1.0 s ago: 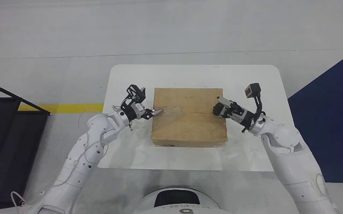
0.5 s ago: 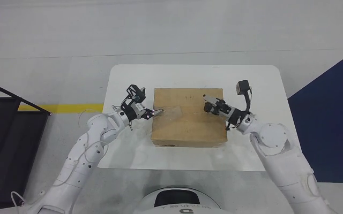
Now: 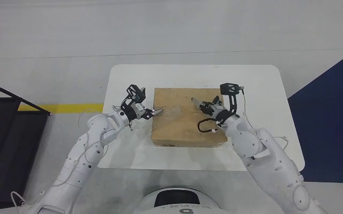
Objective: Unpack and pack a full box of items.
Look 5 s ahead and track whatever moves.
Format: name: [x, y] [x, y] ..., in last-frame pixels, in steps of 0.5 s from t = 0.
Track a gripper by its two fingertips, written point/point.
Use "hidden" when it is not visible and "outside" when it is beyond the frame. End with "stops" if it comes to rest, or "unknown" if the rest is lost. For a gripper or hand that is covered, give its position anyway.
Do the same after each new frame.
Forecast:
clear packing tape strip: [168, 113] [169, 113] [169, 113] [173, 113] [181, 112] [187, 112] [188, 111] stops
robot's right gripper: [190, 100]/[213, 99] [175, 128]/[202, 108] [173, 122]/[201, 104] [170, 109]/[202, 98] [183, 106]/[217, 103] [212, 107]/[243, 115] [220, 101]/[241, 113] [227, 103]/[242, 113] [228, 104]/[246, 115] [221, 95]/[232, 102] [161, 103]/[180, 100]

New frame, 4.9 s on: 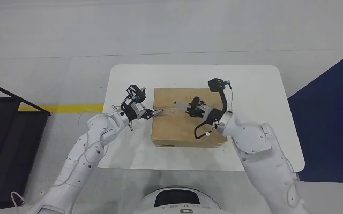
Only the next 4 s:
robot's left gripper: [144, 88]/[163, 111] [144, 88]/[163, 111] [144, 88]/[163, 111] [144, 88]/[163, 111] [144, 88]/[163, 111] [144, 88]/[163, 111] [144, 88]/[163, 111] [144, 88]/[163, 111] [136, 82]/[158, 102]
robot's right gripper: [174, 104]/[192, 101] [152, 101]/[166, 101] [161, 105]/[162, 105] [167, 111]/[167, 111] [183, 110]/[183, 111] [203, 109]/[203, 110] [217, 108]/[217, 108] [227, 111]/[228, 111] [241, 99]/[241, 99]

